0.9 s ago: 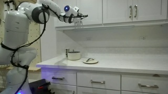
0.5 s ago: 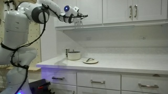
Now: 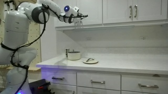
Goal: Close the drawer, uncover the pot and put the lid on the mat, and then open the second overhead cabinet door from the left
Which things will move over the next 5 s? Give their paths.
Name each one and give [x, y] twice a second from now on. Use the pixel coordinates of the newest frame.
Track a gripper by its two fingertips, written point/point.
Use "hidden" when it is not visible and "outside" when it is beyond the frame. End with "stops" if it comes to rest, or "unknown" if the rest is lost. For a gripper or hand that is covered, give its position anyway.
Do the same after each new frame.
white cabinet door with metal handle: [90, 12] [90, 12] [90, 11] [90, 11] [90, 11] [90, 11] [90, 11] [91, 11] [92, 10] stops
gripper: [80, 18]/[79, 18] [82, 17]/[80, 18] [83, 15]/[80, 15] [89, 11]/[83, 13] [88, 11]/[82, 13] [87, 12]/[81, 14] [86, 12]/[81, 14] [87, 12]/[82, 14] [95, 7]/[88, 10] stops

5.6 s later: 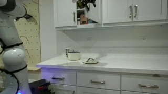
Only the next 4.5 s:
gripper: [96, 7]/[89, 9] [96, 7]/[89, 9] [95, 6]/[89, 9] [97, 6]/[90, 9] [99, 6]/[92, 8] outside outside outside outside outside

